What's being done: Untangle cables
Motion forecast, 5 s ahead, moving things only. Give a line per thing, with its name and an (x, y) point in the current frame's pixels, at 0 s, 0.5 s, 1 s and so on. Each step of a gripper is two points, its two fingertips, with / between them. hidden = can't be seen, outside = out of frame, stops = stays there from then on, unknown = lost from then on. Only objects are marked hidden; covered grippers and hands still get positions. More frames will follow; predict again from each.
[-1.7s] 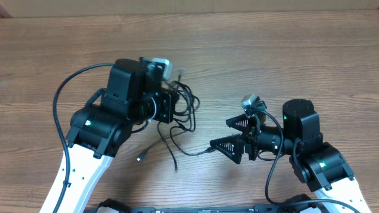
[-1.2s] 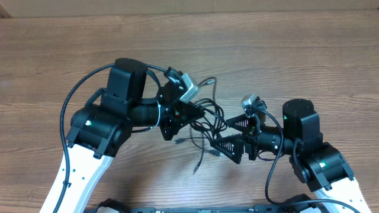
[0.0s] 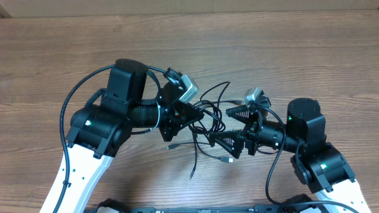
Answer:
black cable 1: (208, 121) (203, 119) (198, 117) (195, 116) (201, 117) (208, 118) (208, 117) (207, 117) (206, 119) (204, 121) (208, 120)
black cable 2: (205, 122) (201, 121) (196, 119) (193, 117) (198, 118) (205, 118) (205, 118) (205, 118) (203, 120) (201, 122) (206, 122)
black cable 3: (204, 121) (199, 120) (195, 118) (192, 117) (197, 118) (203, 118) (204, 118) (204, 118) (202, 121) (200, 124) (204, 124)
robot's left gripper: (202, 115)/(203, 115) (202, 112)/(202, 112) (185, 99)/(185, 99) (181, 96)/(181, 96) (190, 101)/(190, 101) (204, 105)/(204, 105) (202, 107)/(202, 107) (200, 107)/(200, 107) (210, 115)/(210, 115) (222, 117)/(222, 117) (225, 117)/(225, 117)
robot's right gripper: (212, 134)/(226, 112) (219, 122)/(219, 122) (222, 120)/(222, 120) (226, 121)/(240, 116) (218, 118)/(240, 107) (217, 115)/(239, 106) (218, 112)/(241, 103) (219, 109)/(242, 101) (219, 106)/(243, 98) (218, 105)/(242, 95) (215, 104)/(237, 93)

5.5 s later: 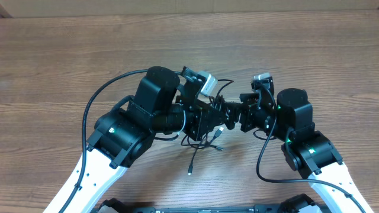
black cable 1: (208, 120) (209, 117) (210, 113) (207, 102) (204, 92) (151, 89) (167, 82) (158, 93) (162, 109) (184, 118) (184, 118)
black cable 2: (206, 121) (206, 120) (208, 115) (205, 103) (203, 92) (150, 91) (167, 85) (156, 97) (148, 110) (157, 112) (157, 112)
black cable 3: (205, 123) (205, 121) (207, 116) (206, 105) (205, 93) (152, 91) (168, 85) (160, 96) (159, 105) (175, 105) (175, 105)
robot's left gripper: (224, 116)/(224, 116) (216, 108)/(217, 108) (226, 98)/(226, 99) (230, 89)/(230, 89) (182, 70)/(182, 70) (152, 62)/(152, 62) (150, 53)/(150, 53) (170, 37)/(179, 43) (158, 63)/(181, 59) (148, 74)/(174, 69) (105, 111)/(139, 104)
robot's right gripper: (217, 104)/(240, 96) (219, 106)/(242, 96) (216, 110)/(237, 99) (219, 112)/(242, 108) (224, 118)/(249, 115) (229, 120)/(255, 118) (237, 116)/(263, 121) (250, 113)/(276, 119) (250, 113)/(276, 119) (250, 113)/(276, 119) (239, 119)/(262, 127)

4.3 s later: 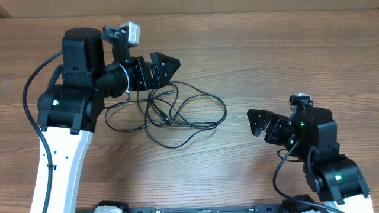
black cable 1: (184, 118) (184, 118) (184, 118) (184, 118) (184, 118) (184, 119) (184, 121) (194, 107) (239, 85) (283, 69) (303, 79)
black cable 2: (157, 112) (157, 112) (157, 112) (157, 112) (157, 112) (157, 112) (157, 112) (161, 112) (170, 113) (179, 114) (187, 113)
black cable 3: (175, 105) (175, 105) (175, 105) (175, 105) (175, 105) (175, 105) (175, 105) (177, 107) (187, 108) (196, 108) (203, 107)
robot's left gripper: (153, 66)/(179, 63) (116, 105)/(149, 98) (102, 110)/(137, 105) stops
robot's right gripper: (250, 113)/(276, 119) (243, 120)/(267, 125) (227, 116)/(246, 129) (205, 124)/(219, 136) (203, 122)/(214, 132) (202, 126)/(208, 131) (207, 137)/(207, 137) (222, 103)/(222, 103) (257, 53)/(257, 53) (328, 19)/(328, 19) (359, 27)/(359, 27)

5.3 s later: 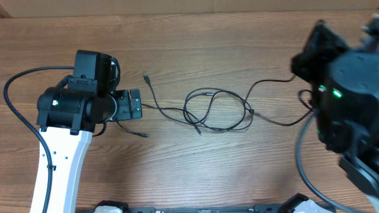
black cable 1: (281, 98) (256, 83) (287, 71) (327, 115) (354, 135) (367, 121) (375, 133) (375, 142) (374, 149) stops
robot's right gripper: (314, 33)/(314, 33) (272, 32)/(272, 32) (354, 21)/(354, 21) outside outside outside outside outside outside (312, 67)/(334, 83) (241, 70)/(267, 78)

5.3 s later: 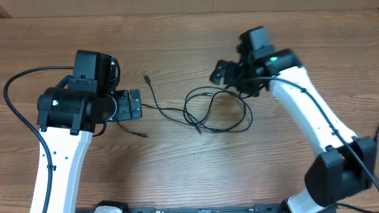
black cable 2: (188, 115) (188, 115) (188, 115) (188, 115) (182, 106) (188, 91) (205, 68) (242, 63) (255, 72) (247, 78) (241, 86)
black cable 3: (204, 110) (204, 110) (204, 110) (204, 110) (194, 96) (193, 73) (200, 64) (237, 77) (258, 96) (254, 107) (250, 113)
robot's left gripper: (102, 109)/(137, 105) (102, 109)/(137, 105) (102, 109)/(137, 105) (102, 109)/(137, 105) (102, 109)/(137, 105) (102, 109)/(137, 105) (102, 109)/(137, 105) (102, 109)/(137, 105) (102, 109)/(137, 105) (104, 100)/(139, 96) (126, 96)/(158, 89)
robot's right gripper: (212, 79)/(238, 88) (201, 99)/(225, 108) (201, 104)/(224, 112) (210, 109)/(210, 109) (209, 80)/(209, 80) (228, 6)/(228, 6) outside outside outside (267, 26)/(267, 26) (316, 11)/(316, 11)

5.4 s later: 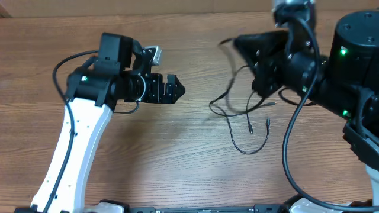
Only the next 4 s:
black cable 2: (237, 92) (229, 115) (225, 122) (224, 117) (243, 103) (267, 88) (287, 76) (294, 93) (293, 121)
black cable 3: (248, 118) (242, 131) (240, 135) (235, 133) (215, 127) (192, 120) (176, 113) (167, 113) (157, 120)
robot's left gripper: (156, 90)/(183, 90) (186, 95)/(205, 91) (209, 96)/(226, 94) (219, 109)/(220, 109) (176, 107)/(176, 107) (129, 105)/(129, 105) (127, 106)/(128, 106) (123, 109)/(123, 109) (97, 115)/(97, 114)
robot's right gripper: (242, 38)/(242, 38) (210, 79)/(210, 79) (208, 82)/(208, 82) (207, 77)/(207, 77) (228, 54)/(228, 54) (320, 7)/(320, 7) outside outside outside

